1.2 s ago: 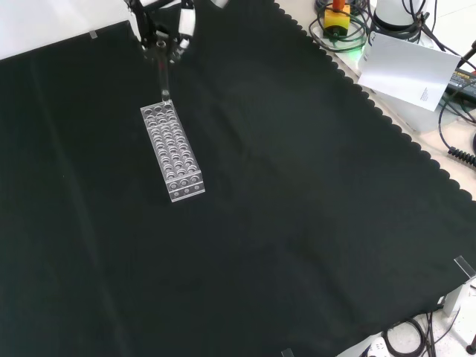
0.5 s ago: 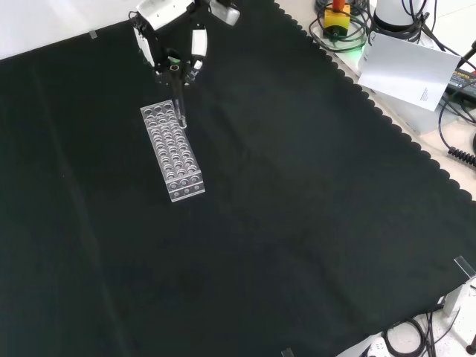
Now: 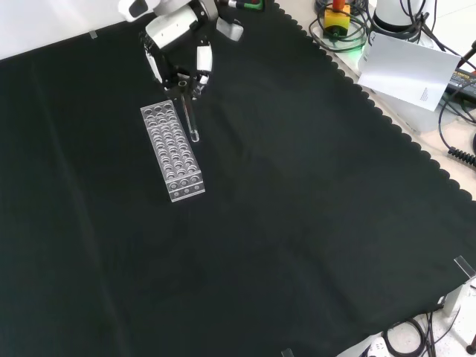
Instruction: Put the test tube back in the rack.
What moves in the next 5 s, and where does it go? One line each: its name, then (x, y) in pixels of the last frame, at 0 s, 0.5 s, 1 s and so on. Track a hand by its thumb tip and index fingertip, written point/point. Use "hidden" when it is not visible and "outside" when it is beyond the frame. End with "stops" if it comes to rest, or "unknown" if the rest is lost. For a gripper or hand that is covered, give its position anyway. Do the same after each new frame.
clear glass test tube: (189, 112) (188, 121) (188, 130) (187, 132) (185, 132) (186, 135) (186, 138) (186, 139) (189, 141) (192, 143) (194, 146)
white and black robot hand: (195, 96)/(175, 94) (195, 107)/(175, 105) (196, 117)/(175, 116) (194, 121)/(174, 119) (192, 121)/(172, 119) (194, 125)/(174, 124) (195, 128)/(175, 128) (195, 130)/(176, 129) (199, 132)/(179, 131) (203, 134)/(184, 134) (206, 138)/(186, 138)

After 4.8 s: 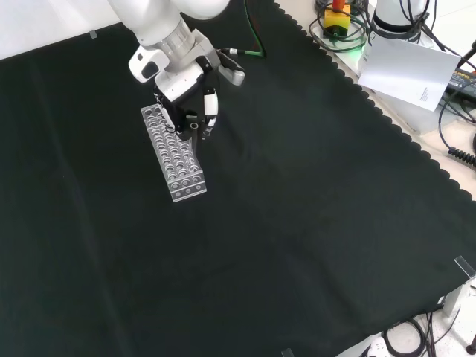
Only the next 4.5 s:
clear glass test tube: (193, 145) (195, 148) (196, 150) (196, 150) (189, 147) (189, 150) (192, 157) (195, 160) stops
white and black robot hand: (205, 136)/(186, 136) (206, 140)/(187, 141) (207, 143)/(189, 144) (208, 147)/(189, 147) (198, 144)/(179, 144) (197, 145)/(178, 146) (201, 152)/(182, 153) (204, 156)/(186, 157) (205, 158)/(161, 169) (204, 148)/(150, 159)

